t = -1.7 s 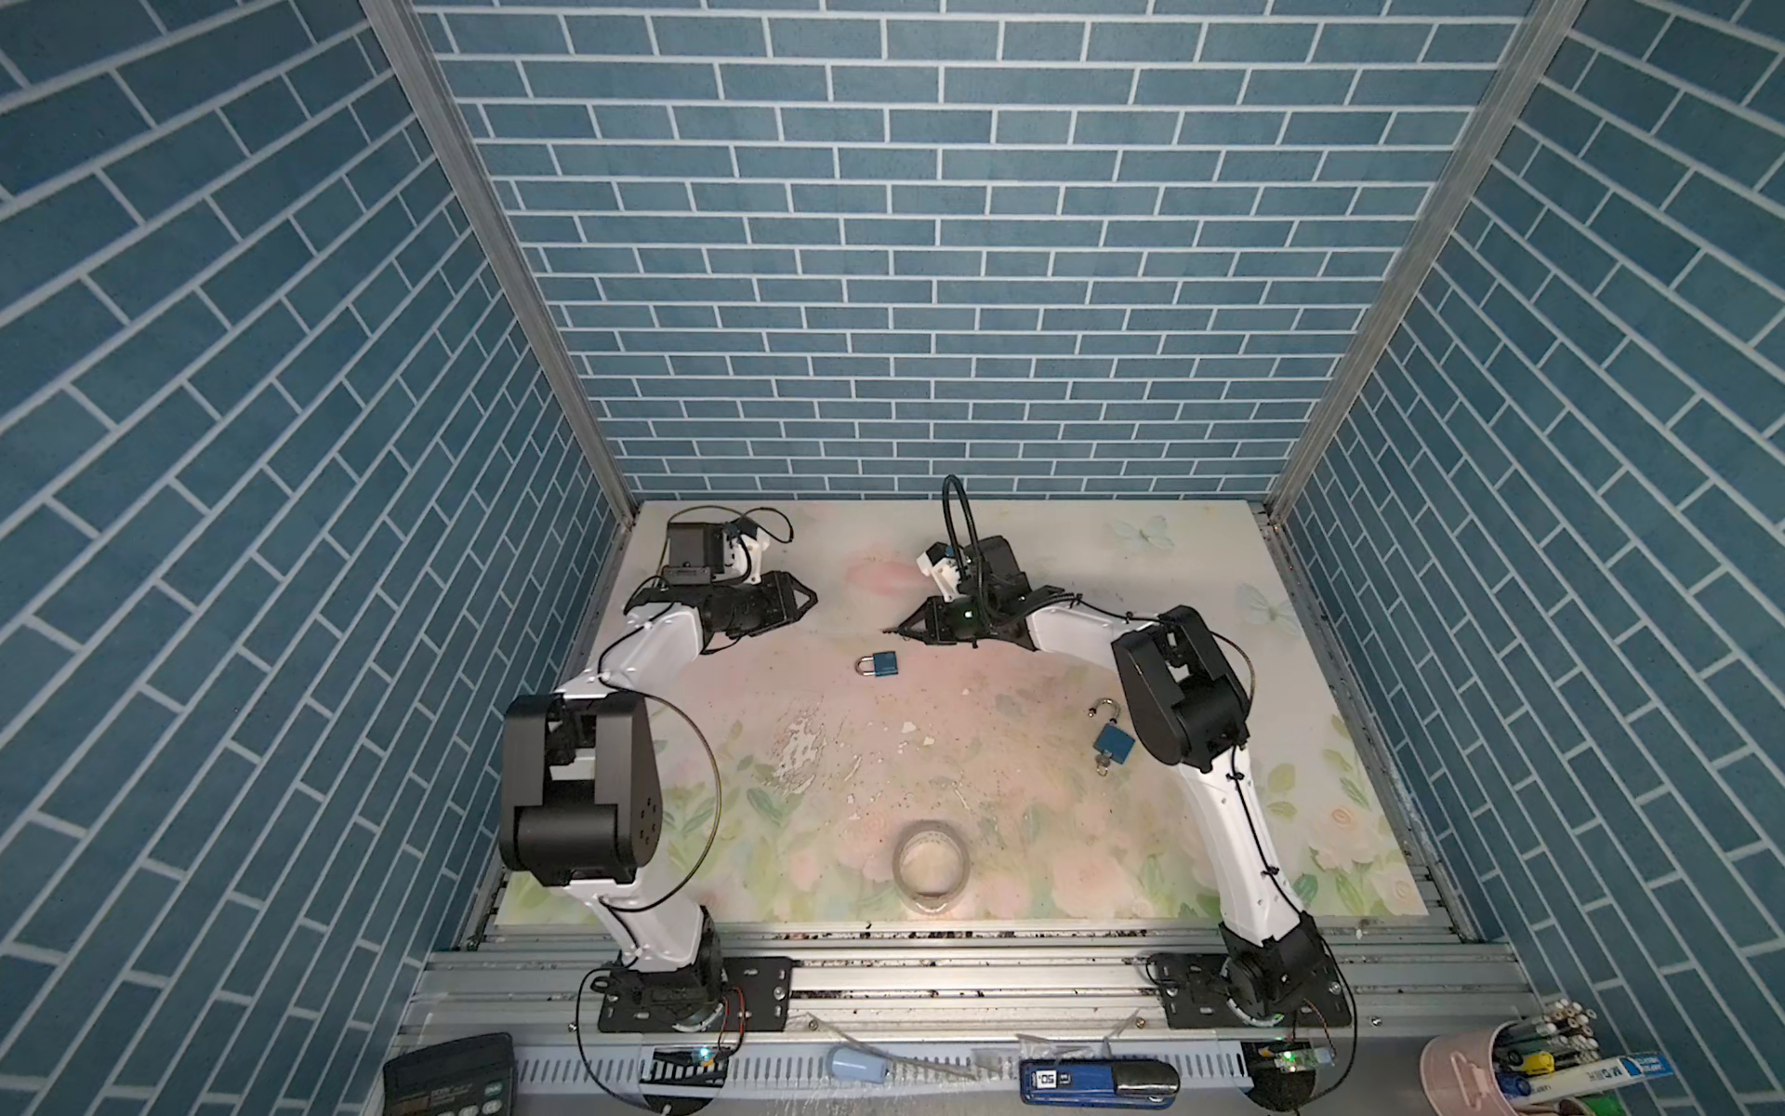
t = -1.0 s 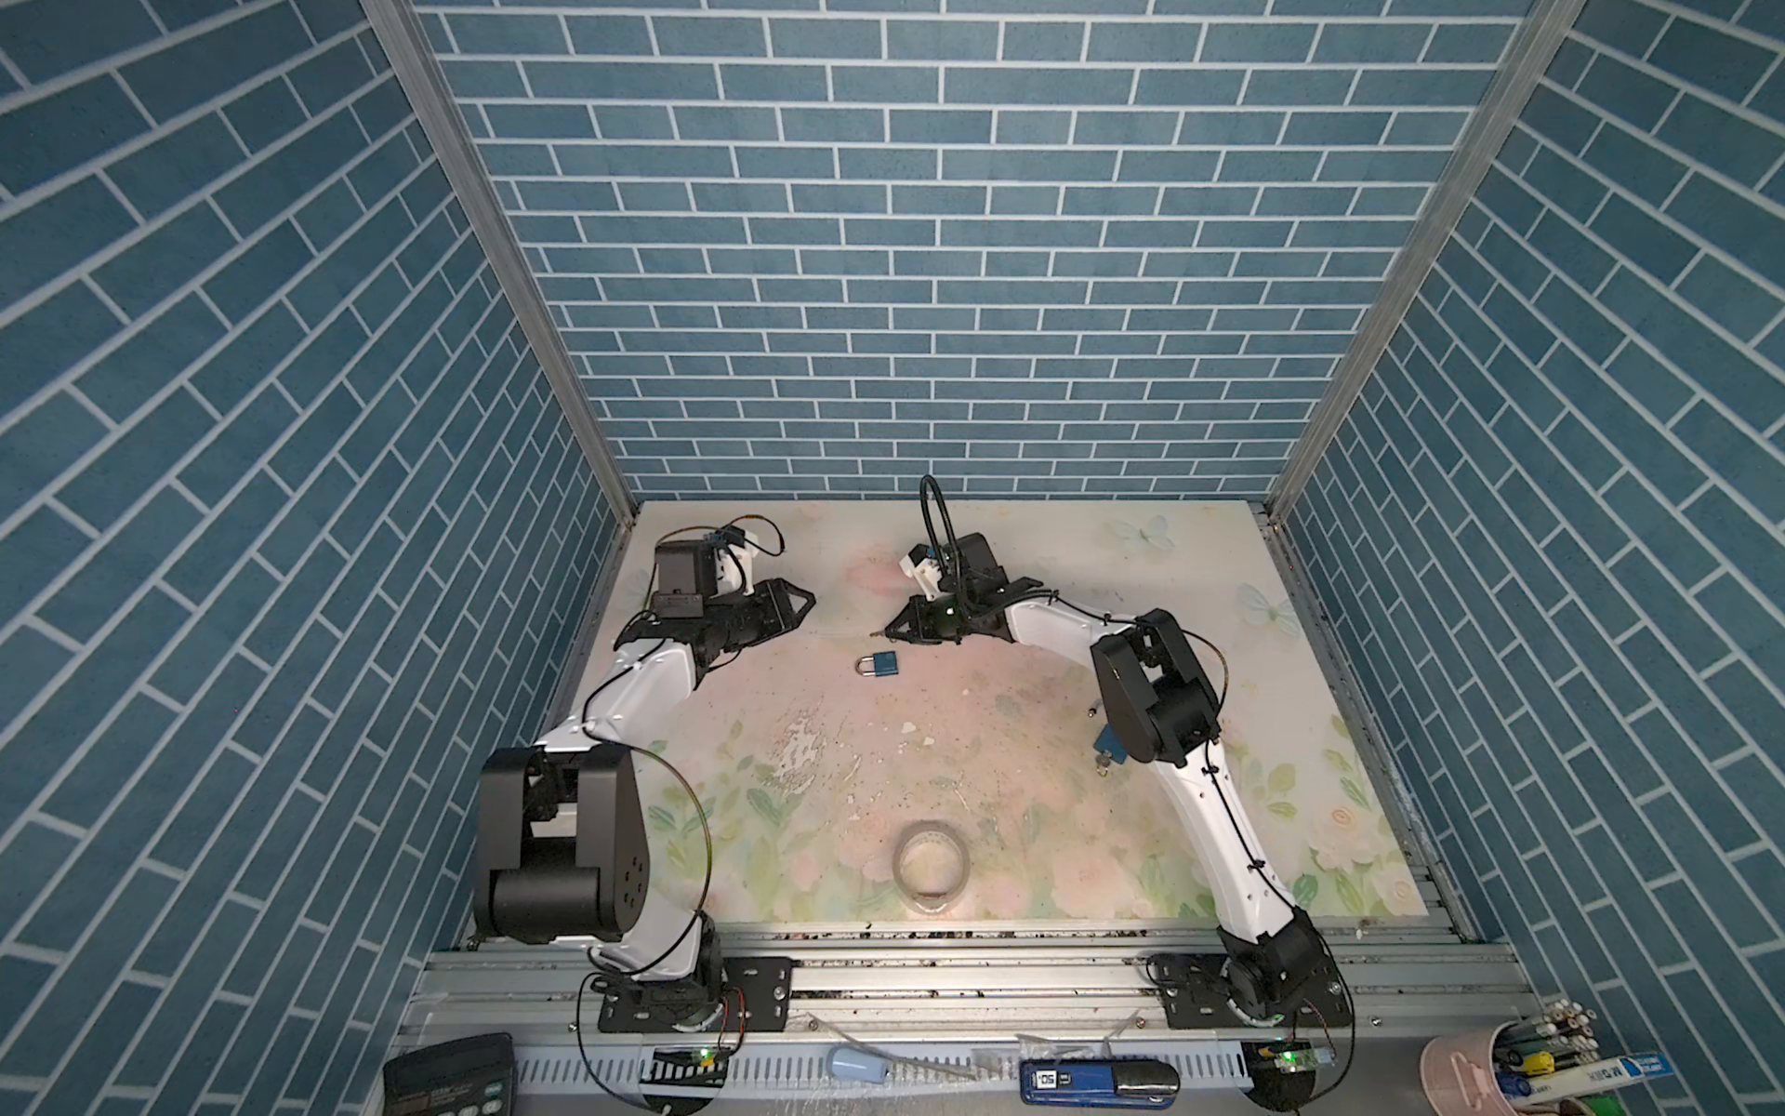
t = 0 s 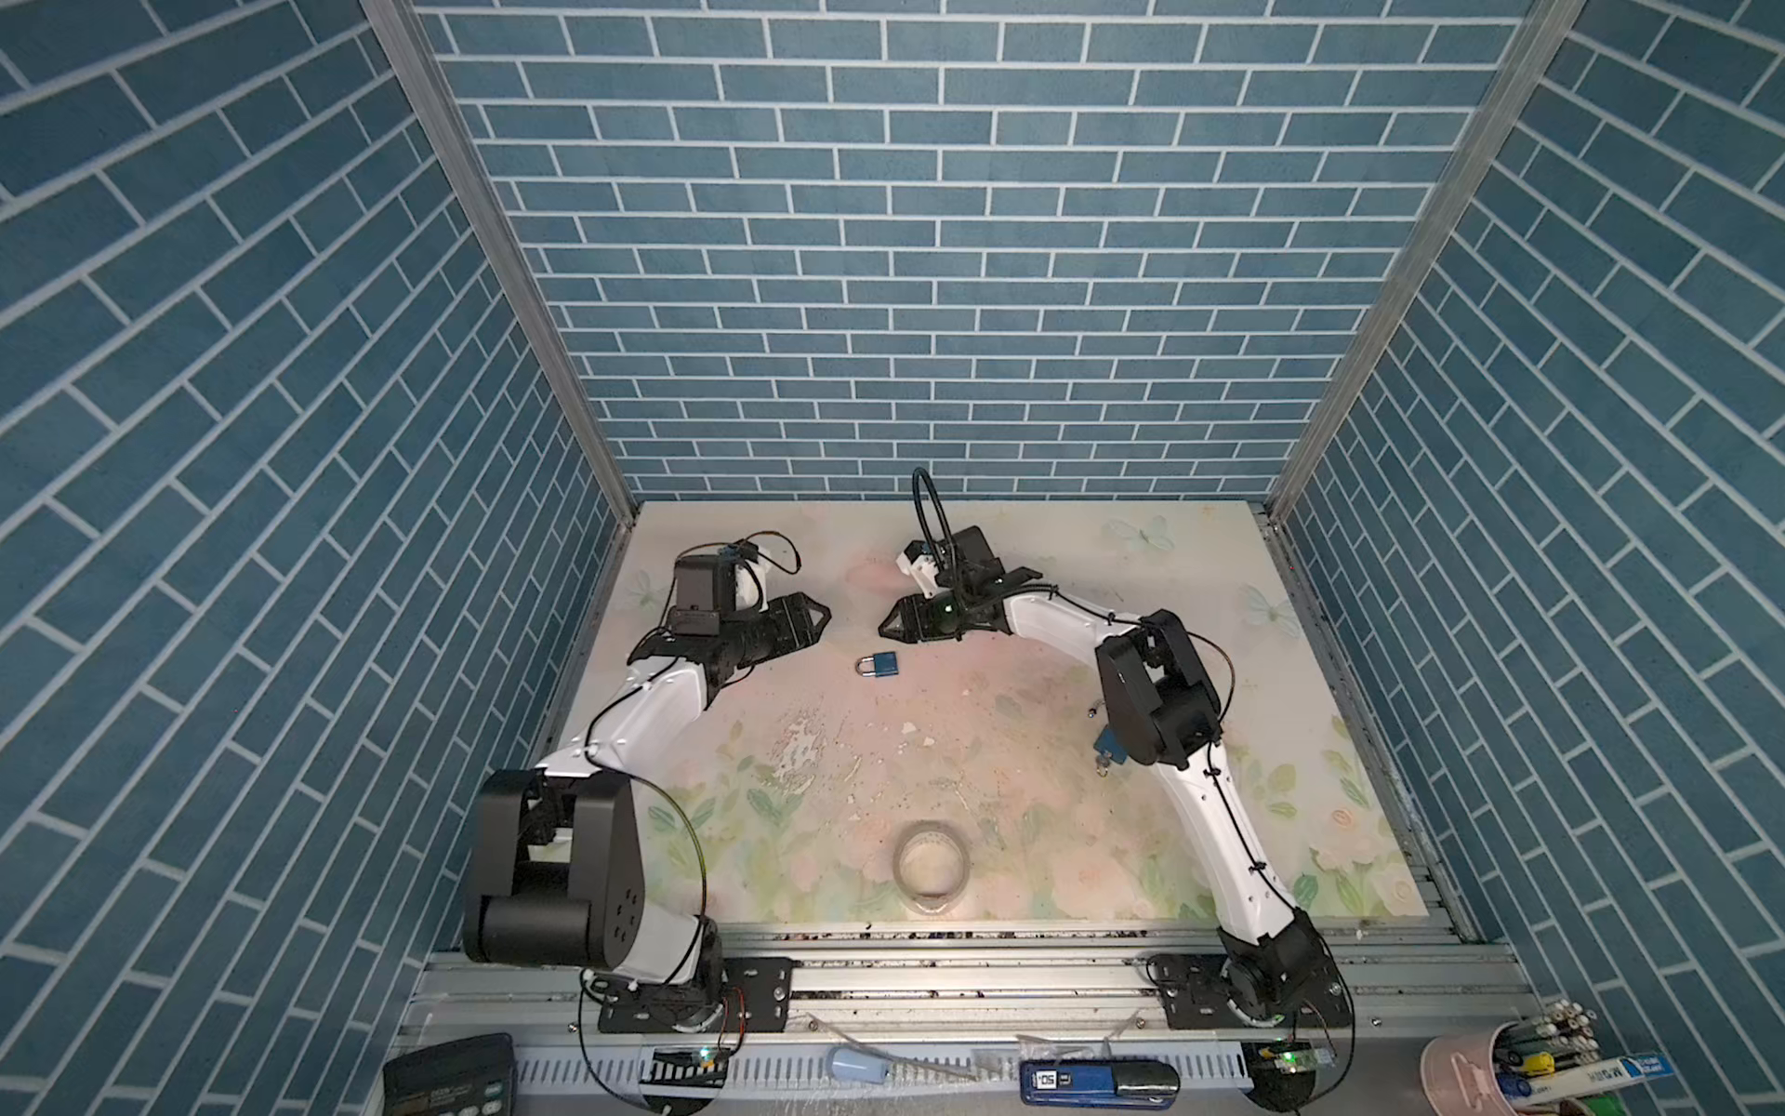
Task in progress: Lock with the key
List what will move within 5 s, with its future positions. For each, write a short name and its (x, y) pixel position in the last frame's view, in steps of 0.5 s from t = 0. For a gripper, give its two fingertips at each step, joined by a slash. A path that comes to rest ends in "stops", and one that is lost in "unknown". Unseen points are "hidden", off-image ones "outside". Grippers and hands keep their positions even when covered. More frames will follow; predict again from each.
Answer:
blue padlock with key: hidden hidden hidden hidden hidden (985, 586) (985, 586) hidden hidden hidden (994, 623)
robot's left gripper: (794, 627)/(829, 614) (792, 630)/(828, 616) (791, 628)/(827, 615) (787, 628)/(833, 611) (829, 608)/(883, 598) (886, 583)/(942, 587) (867, 608)/(926, 614) (836, 620)/(901, 622) (830, 610)/(897, 613) (835, 605)/(901, 608) (854, 593)/(915, 606)
robot's right gripper: (881, 630)/(901, 628) (887, 630)/(913, 627) (868, 634)/(895, 631) (869, 641)/(897, 637) (940, 615)/(972, 614) (1025, 620)/(1059, 624) (1010, 594)/(1039, 595) (975, 589)/(1008, 582) (970, 594)/(999, 582) (979, 602)/(987, 598) (996, 632)/(998, 631)

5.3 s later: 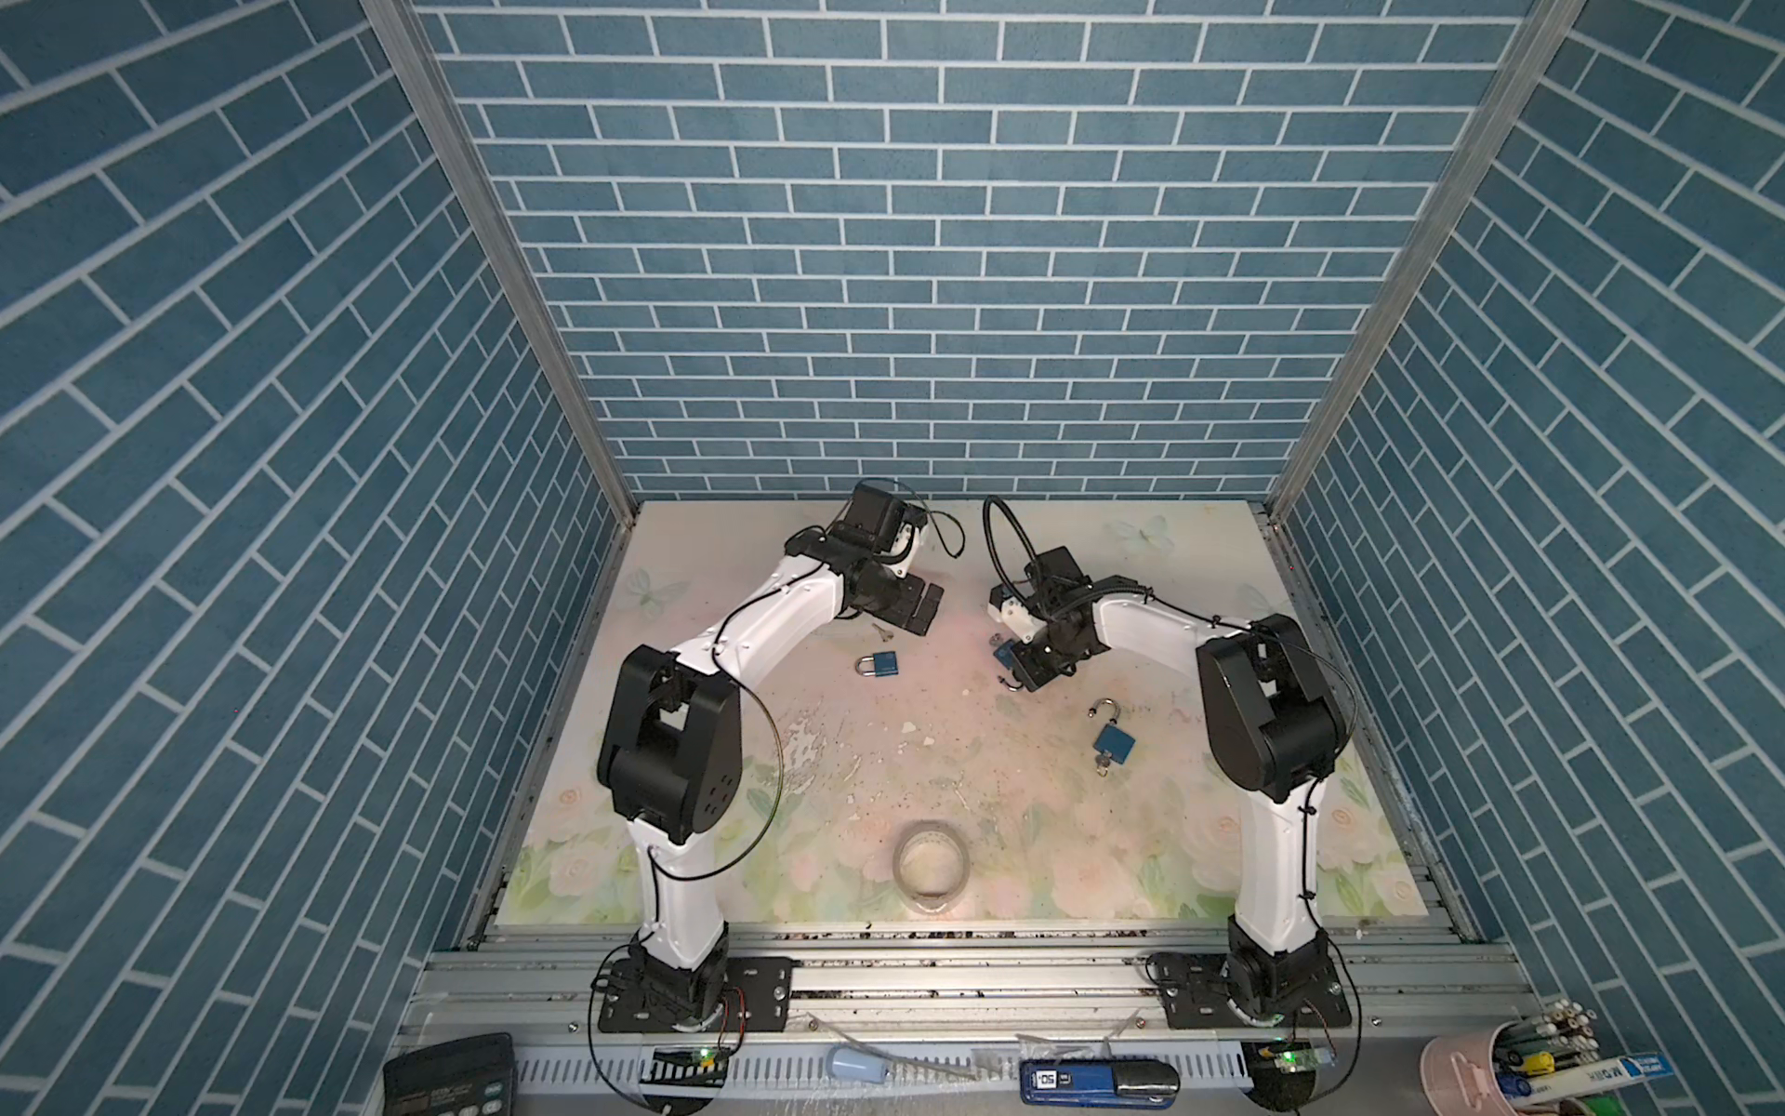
robot's left gripper: (877, 590)/(934, 614) (911, 592)/(959, 633) (914, 590)/(961, 634) (950, 579)/(987, 633) (1005, 612)/(1023, 674) (1016, 627)/(1035, 686) (1020, 631)/(1044, 685) (1017, 635)/(1044, 681) (1010, 652)/(1035, 688) (1014, 657)/(1036, 687) (1004, 667)/(1019, 683)
robot's right gripper: (1016, 676)/(1017, 675) (1026, 702)/(1041, 693) (1033, 682)/(1051, 672) (1050, 672)/(1072, 671) (1062, 676)/(1084, 682) (1100, 667)/(1123, 676) (1118, 677)/(1141, 687) stops

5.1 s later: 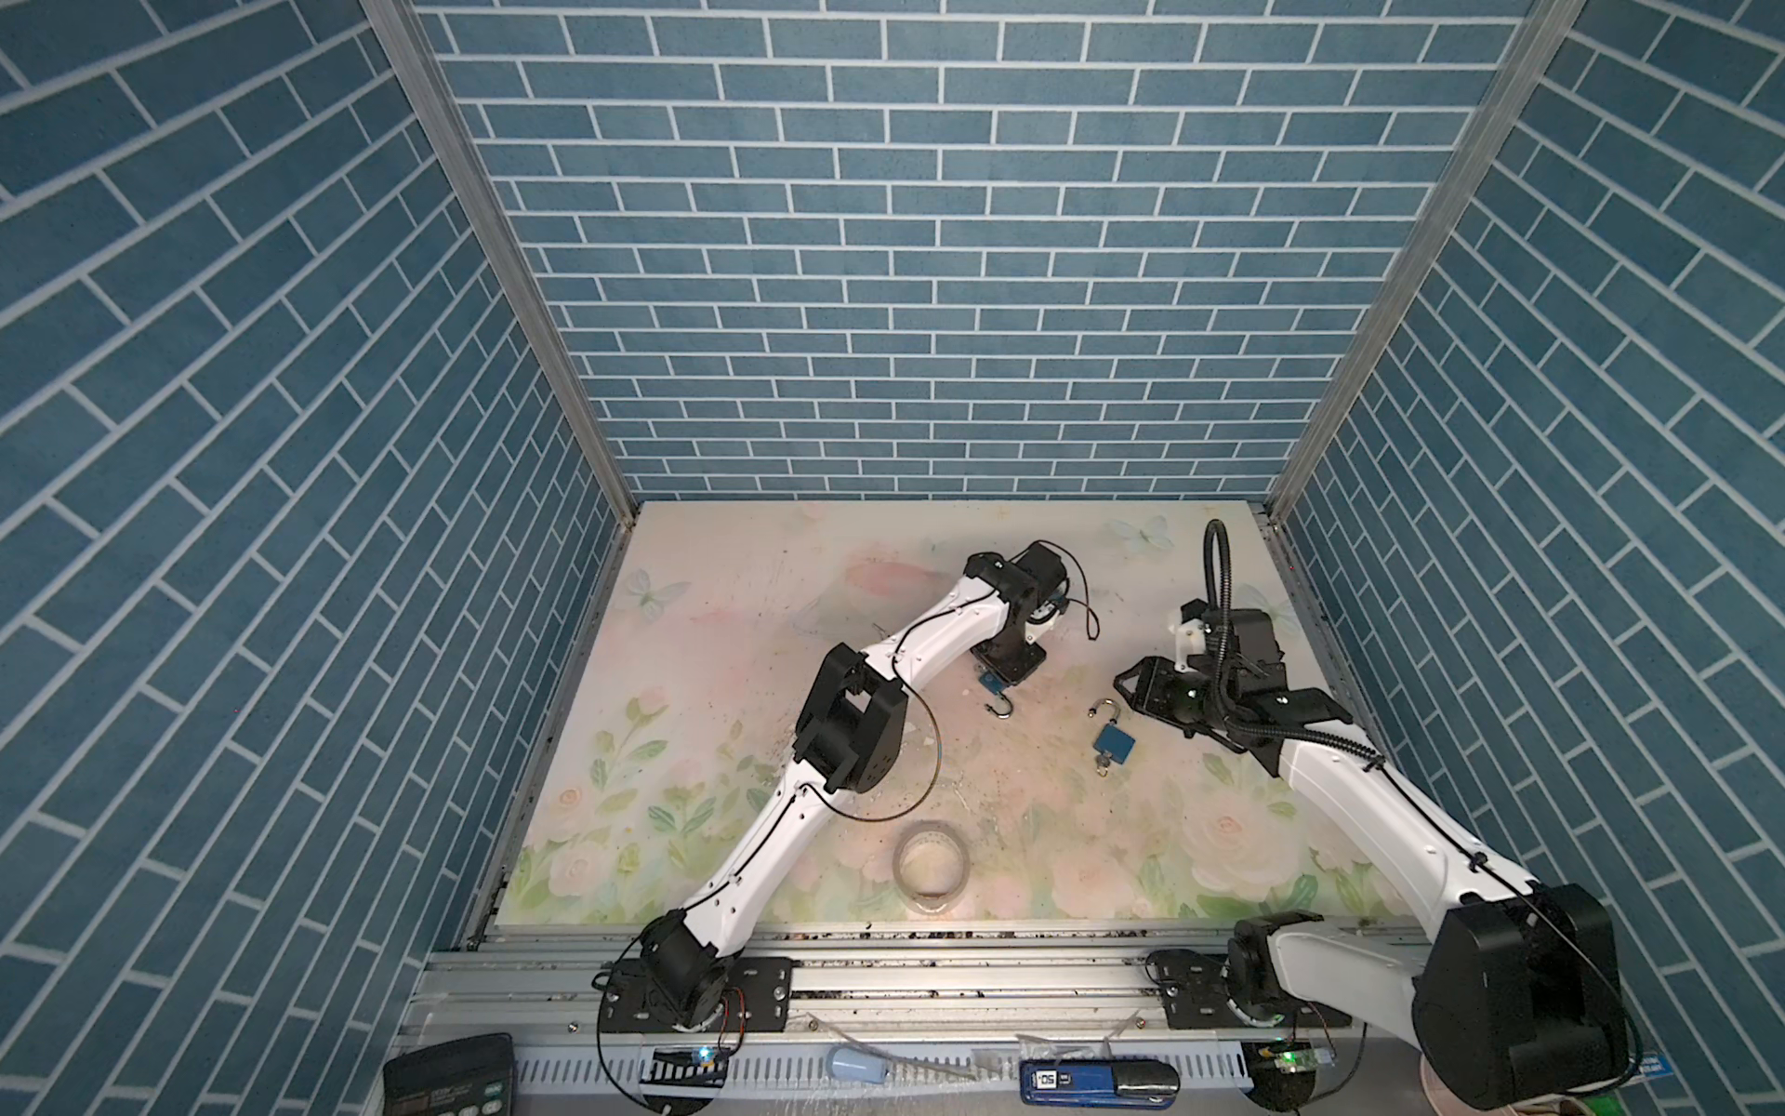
blue padlock with key: (993, 686) (979, 684) (962, 684) (962, 684) (962, 684) (962, 684) (963, 684) (965, 684) (963, 678) (967, 663) (985, 642)
robot's left gripper: (998, 666)/(1013, 680) (973, 664)/(992, 672) (950, 649)/(977, 653) (940, 643)/(972, 658) (950, 662)/(967, 696) (951, 665)/(962, 700) (956, 667)/(966, 701) (960, 669)/(970, 699) (956, 673)/(965, 693) (956, 663)/(975, 674) (979, 632)/(1003, 633)
robot's right gripper: (1117, 681)/(1139, 690) (1112, 682)/(1132, 691) (1104, 682)/(1124, 691) (1101, 690)/(1122, 699) (1104, 710)/(1127, 718) (1105, 716)/(1127, 724) (1106, 715)/(1128, 722) (1108, 716)/(1129, 723) (1110, 713)/(1132, 720) (1112, 713)/(1133, 719) (1073, 692)/(1090, 696)

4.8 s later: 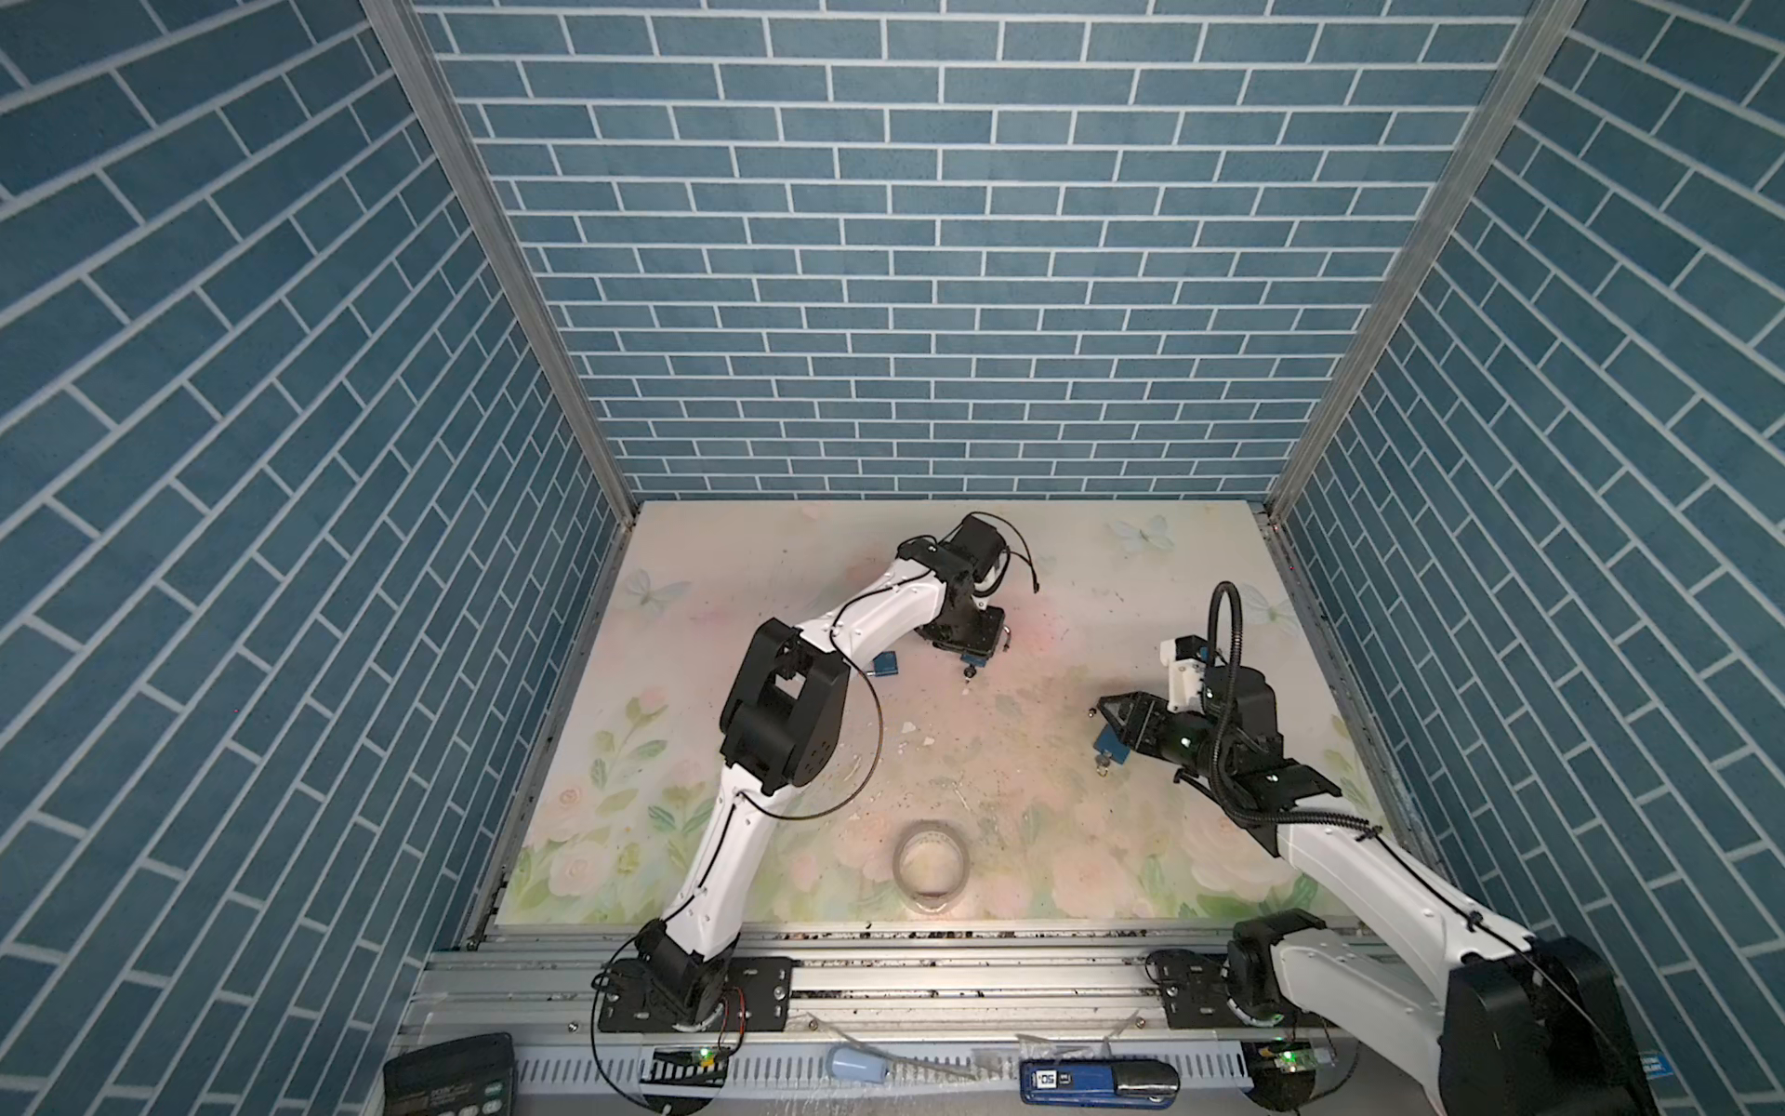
blue padlock with key: (979, 653) (995, 625) (1003, 607) (1006, 601) (1010, 598) (1014, 595) (1015, 594) stops
robot's left gripper: (968, 648)/(991, 653) (988, 627)/(1011, 621) (994, 619)/(1014, 609) (1000, 607)/(1019, 594) (1005, 609)/(1023, 595) (1010, 609)/(1027, 593) stops
robot's right gripper: (1100, 702)/(1118, 709) (1039, 675)/(1056, 678) (1020, 646)/(1036, 646) (1012, 624)/(1028, 623) (1008, 617)/(1020, 616) (1009, 612)/(1018, 610) (1012, 609)/(1018, 608) stops

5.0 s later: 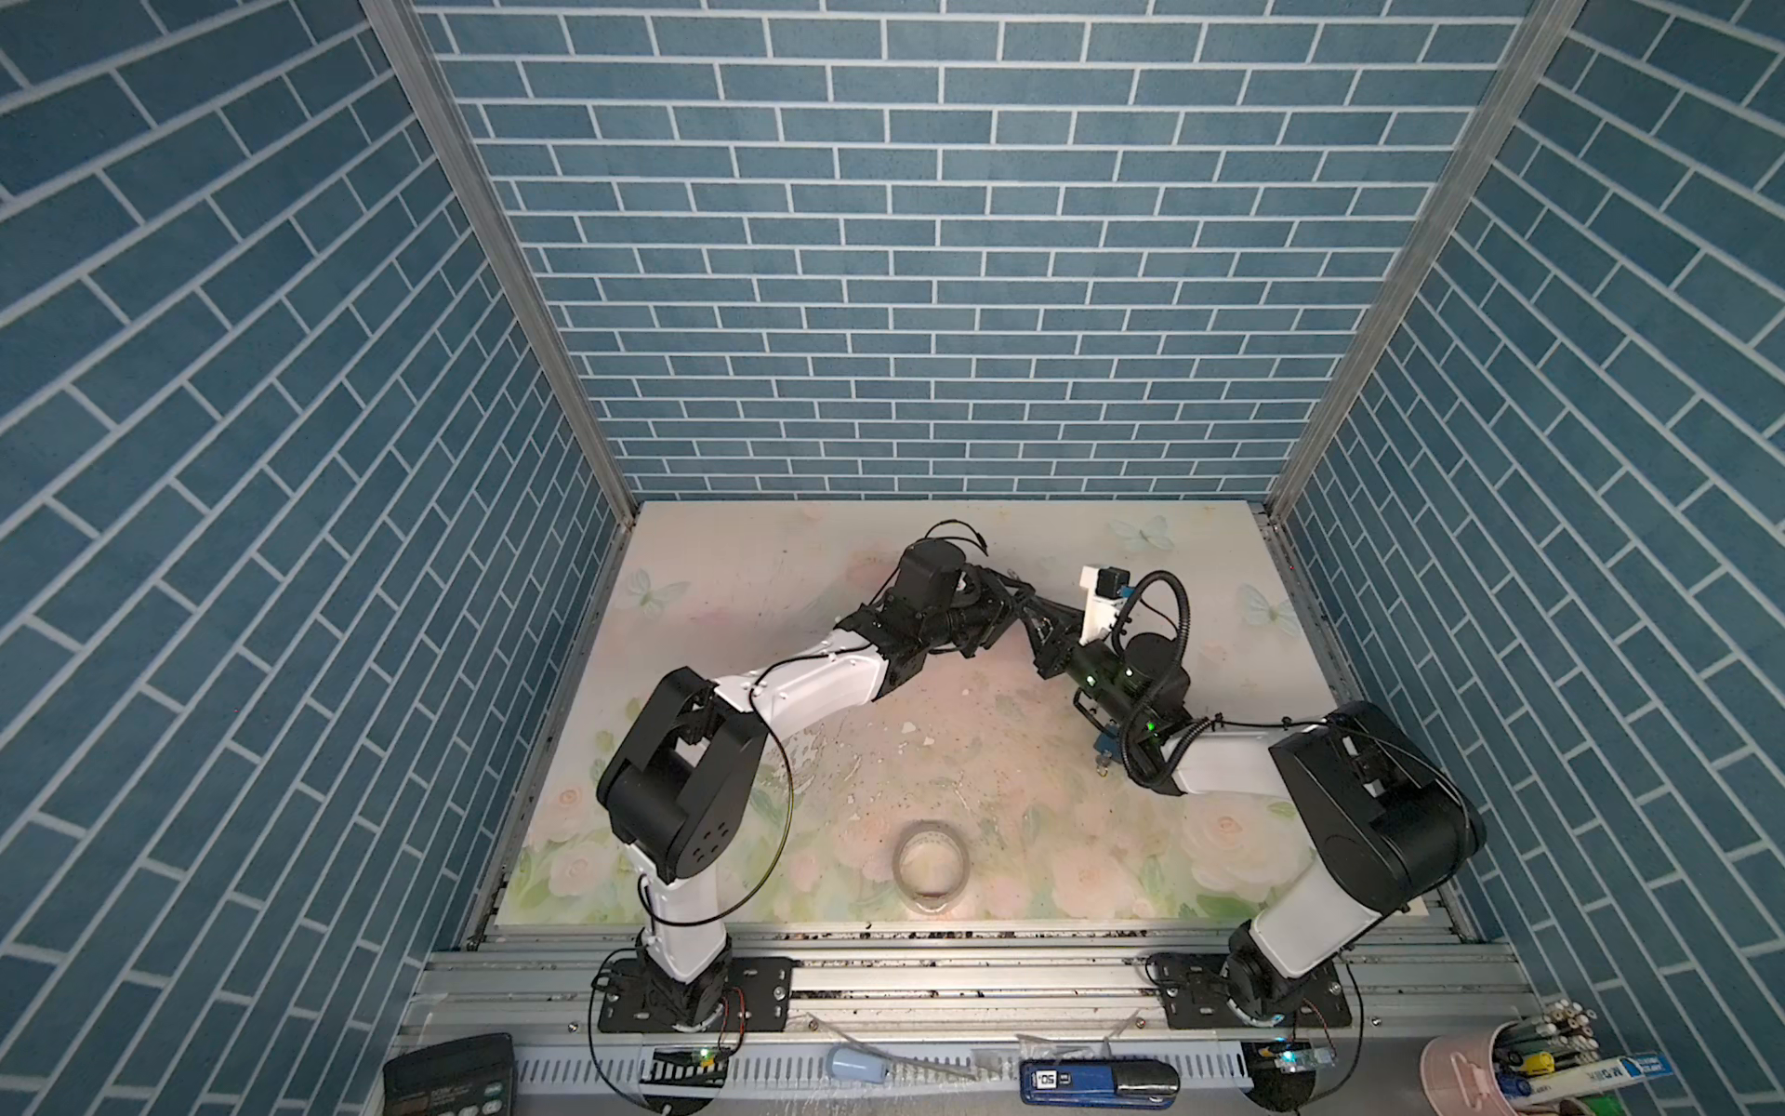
robot's left gripper: (1020, 609)/(1032, 590) (1008, 595)/(1031, 572) (978, 602)/(1000, 583) (977, 569)/(993, 557) (1001, 571)/(1017, 572) (1007, 584)/(1020, 587) stops

